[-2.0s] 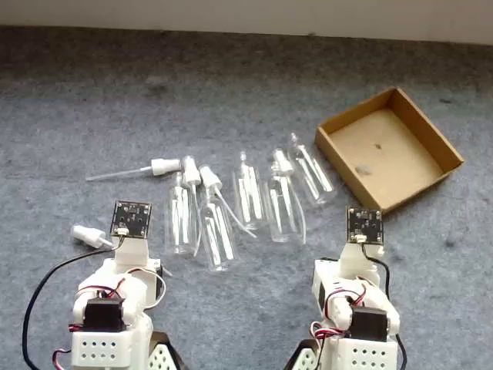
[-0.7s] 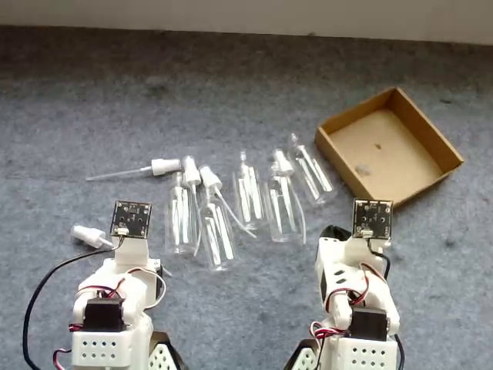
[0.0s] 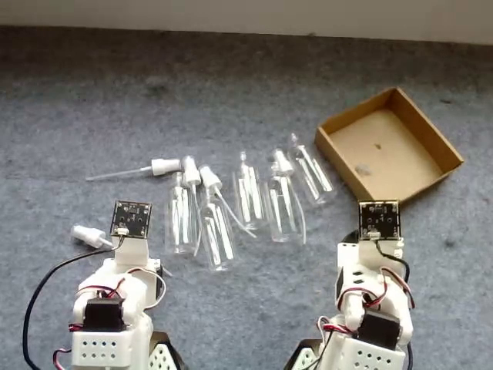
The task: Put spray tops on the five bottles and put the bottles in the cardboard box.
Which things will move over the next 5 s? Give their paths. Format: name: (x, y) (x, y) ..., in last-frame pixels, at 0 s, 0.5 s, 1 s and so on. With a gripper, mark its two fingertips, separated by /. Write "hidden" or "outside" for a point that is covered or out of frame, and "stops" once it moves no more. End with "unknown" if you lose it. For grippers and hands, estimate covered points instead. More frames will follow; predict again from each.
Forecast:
clear plastic bottle: (311, 170) (311, 170) (311, 170) (311, 170) hidden hidden (311, 170) (312, 170) (313, 161) (311, 142) (310, 123)
right gripper: (357, 230)/(364, 230) (368, 229)/(412, 226) (347, 213)/(388, 206) (307, 192)/(345, 180) (288, 177)/(326, 162) (291, 173)/(329, 159) (294, 170)/(332, 156) (295, 173)/(331, 160) (295, 170)/(329, 157) (296, 152)/(330, 139) (296, 135)/(330, 121)

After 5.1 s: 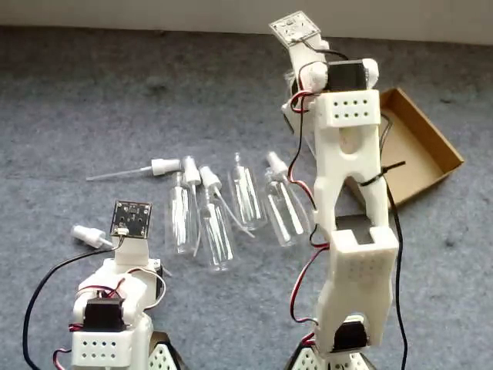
clear plastic bottle: (310, 119) (294, 140) (293, 186) (290, 210) (293, 218) (310, 212) stops
left gripper: (134, 261)/(142, 261) (134, 261)/(142, 261) (134, 261)/(142, 261) (134, 261)/(142, 261) (134, 261)/(142, 261) (134, 261)/(142, 261) (134, 261)/(142, 261) (122, 264)/(130, 264) (102, 270)/(109, 268) (82, 276)/(89, 273) (79, 281)/(86, 278)
right gripper: (297, 131)/(330, 117) (280, 156)/(317, 140) (277, 203)/(315, 187) (272, 224)/(310, 207) (269, 224)/(309, 209) (288, 217)/(329, 208) stops

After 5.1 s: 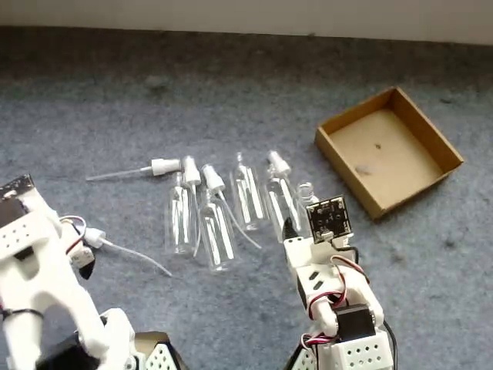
clear plastic bottle: (310, 212) (310, 212) (310, 212) (310, 212) (310, 212) (310, 212) (310, 212) (283, 201) (264, 208) (259, 209) (257, 203)
white spray top with tube: (114, 247) (114, 247) (114, 247) (114, 247) (113, 256) (119, 241) (126, 220) (136, 186) (177, 123) (196, 100) (185, 90)
left gripper: (79, 281)/(86, 279) (75, 259)/(92, 246) (80, 254)/(112, 218) (84, 254)/(113, 217) (88, 251)/(106, 233) (94, 229)/(110, 218) (100, 203)/(116, 194) (119, 170)/(140, 163) (158, 108)/(187, 107) (172, 86)/(206, 86) (158, 78)/(194, 76)
right gripper: (288, 217)/(329, 208) (288, 217)/(329, 208) (288, 217)/(329, 208) (288, 217)/(329, 208) (288, 217)/(329, 208) (288, 217)/(329, 208) (288, 217)/(329, 208) (260, 200)/(300, 188) (242, 210)/(281, 193) (237, 211)/(275, 193) (232, 200)/(276, 188)

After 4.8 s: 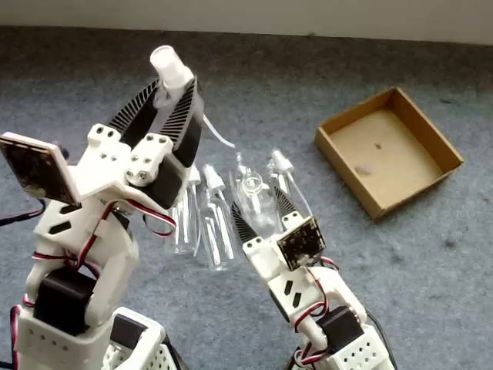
clear plastic bottle: (257, 204) (257, 200) (258, 205) (258, 209) (257, 210) (258, 207) (261, 204) (262, 206) (264, 206) (267, 204) (270, 204)
white spray top with tube: (188, 91) (181, 89) (211, 119) (242, 148) (248, 168) (248, 181) (249, 183) (248, 180) (251, 181) (255, 187) (260, 188)
left gripper: (159, 79)/(195, 76) (155, 76)/(192, 75) (192, 103)/(224, 107) (229, 130)/(257, 139) (236, 153)/(261, 164) (231, 168)/(260, 177) (229, 171)/(261, 179) (229, 165)/(258, 173) (232, 166)/(261, 175) (236, 175)/(266, 185) (242, 176)/(271, 188)
right gripper: (233, 202)/(275, 187) (231, 197)/(277, 190) (233, 203)/(275, 191) (235, 209)/(274, 191) (234, 213)/(271, 190) (236, 211)/(273, 187) (238, 208)/(274, 182) (238, 208)/(273, 180) (240, 207)/(275, 179) (245, 205)/(277, 176) (247, 203)/(279, 175)

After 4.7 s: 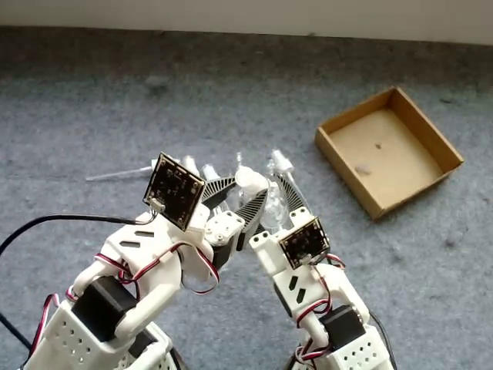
clear plastic bottle: (269, 203) (271, 204) (272, 204) (277, 202) (287, 198) (300, 194) (319, 187) (347, 173) (368, 166) (382, 151) (388, 139)
white spray top with tube: (257, 190) (262, 187) (265, 187) (269, 187) (283, 182) (300, 177) (322, 171) (349, 164) (365, 158) (383, 133) (386, 121)
left gripper: (238, 178)/(268, 189) (245, 175)/(272, 187) (249, 177)/(277, 193) (234, 196)/(267, 218) (221, 205)/(248, 222) (211, 208)/(229, 217) (198, 205)/(211, 208) (187, 198)/(201, 198) stops
right gripper: (246, 204)/(278, 175) (247, 202)/(279, 175) (248, 200)/(280, 175) (252, 194)/(287, 173) (261, 188)/(301, 174) (273, 186)/(318, 178) (292, 176)/(341, 175) (323, 155)/(371, 157) (346, 146)/(391, 142) (362, 131)/(406, 129) (369, 125)/(412, 121)

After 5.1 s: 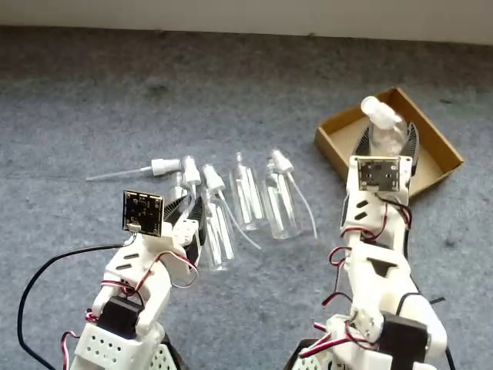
clear plastic bottle: (387, 140) (395, 130) (397, 123) (393, 126) (391, 129) (394, 119) (405, 109) (406, 104) (404, 102) stops
white spray top with tube: (384, 123) (396, 112) (399, 106) (395, 109) (392, 112) (396, 101) (415, 90) (416, 86) (412, 84) (408, 84) (406, 84)
left gripper: (188, 196)/(201, 197) (188, 196)/(201, 197) (187, 197)/(200, 197) (186, 197)/(200, 197) (186, 197)/(200, 197) (186, 197)/(200, 197) (186, 197)/(200, 197) (191, 200)/(204, 202) (196, 204)/(209, 206) stops
right gripper: (368, 126)/(411, 122) (375, 117)/(416, 116) (377, 110)/(416, 112) (374, 113)/(412, 117) (372, 116)/(410, 121) (376, 105)/(414, 107) (388, 94)/(423, 105) (390, 90)/(424, 102) (388, 88)/(422, 99) (385, 90)/(420, 99) (384, 92)/(419, 99)

